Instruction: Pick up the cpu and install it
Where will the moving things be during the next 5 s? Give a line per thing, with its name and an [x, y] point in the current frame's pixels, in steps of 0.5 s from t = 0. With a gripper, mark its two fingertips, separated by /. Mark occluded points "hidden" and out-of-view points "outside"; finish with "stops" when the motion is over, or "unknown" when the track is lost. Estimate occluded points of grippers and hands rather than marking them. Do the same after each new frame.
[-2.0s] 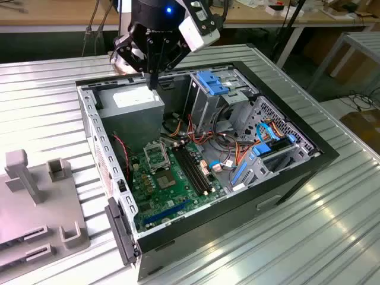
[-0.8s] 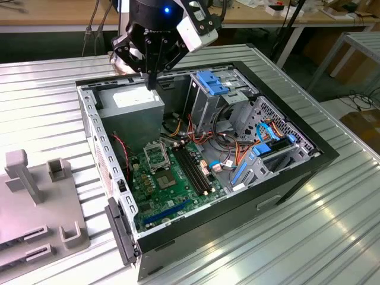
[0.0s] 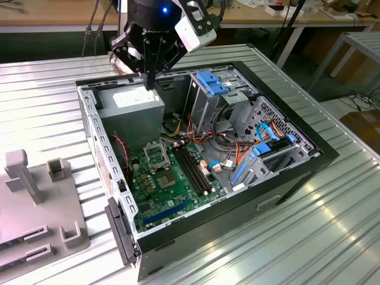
gripper: [148, 87]/[148, 87] [148, 87]/[148, 87] [147, 87]/[147, 87] [146, 87]/[146, 87] [143, 88]/[143, 88] [141, 88]/[141, 88] [140, 88]/[140, 88] [139, 88]/[139, 88] [138, 89]/[138, 89] stops

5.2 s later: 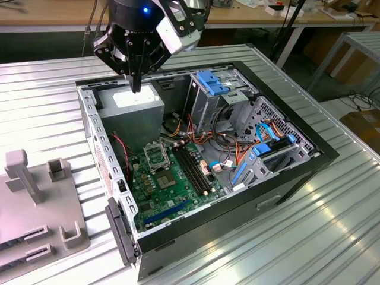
gripper: [135, 89]/[135, 89] [134, 89]/[134, 89] [133, 89]/[133, 89] [132, 90]/[132, 90] [130, 90]/[130, 90] [128, 90]/[128, 90] [126, 91]/[126, 91] [126, 91]/[125, 91] [123, 91]/[123, 91] [120, 91]/[120, 91] [118, 92]/[117, 92]

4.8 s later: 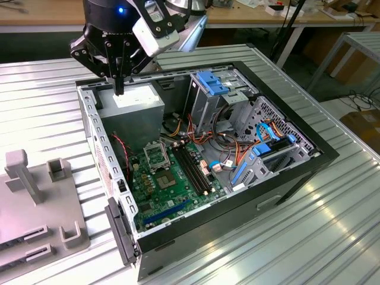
gripper: [118, 92]/[118, 92] [116, 92]/[116, 92] [115, 92]/[115, 92] [113, 92]/[113, 92] [112, 93]/[111, 93] [110, 93]/[110, 93] [107, 93]/[107, 93] [105, 94]/[105, 94] [103, 94]/[103, 94] [101, 94]/[101, 94] [100, 94]/[100, 94]

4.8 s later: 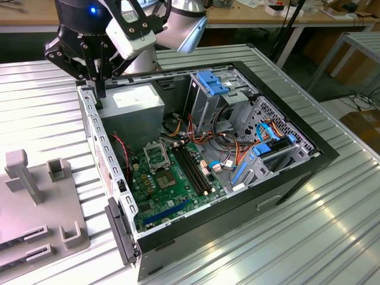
gripper: [100, 94]/[100, 94] [99, 95]/[99, 95] [97, 95]/[97, 95] [96, 95]/[96, 95] [94, 95]/[94, 95] [93, 95]/[93, 95] [91, 96]/[91, 96] [89, 96]/[89, 96] [88, 96]/[88, 96] [85, 97]/[85, 97] [84, 97]/[83, 97]

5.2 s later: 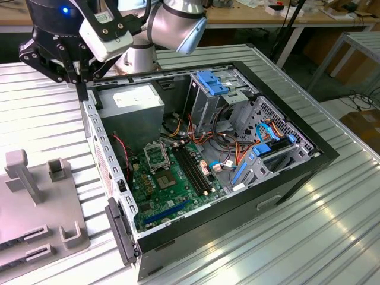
gripper: [83, 97]/[83, 97] [81, 97]/[81, 97] [79, 98]/[79, 98] [77, 98]/[77, 98] [75, 98]/[75, 98] [72, 99]/[72, 99] [70, 99]/[70, 99] [67, 99]/[67, 99] [65, 100]/[65, 100] [62, 100]/[62, 100] [60, 100]/[59, 100]

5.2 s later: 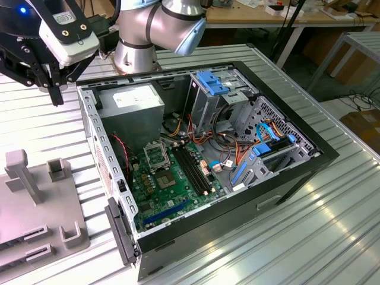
gripper: [58, 101]/[58, 101] [56, 101]/[56, 101] [56, 101]/[56, 101] [55, 101]/[55, 101] [53, 101]/[53, 101] [51, 102]/[51, 102] [50, 102]/[50, 102] [48, 102]/[47, 102] [46, 103]/[46, 103] [44, 103]/[44, 103] [42, 103]/[42, 103]

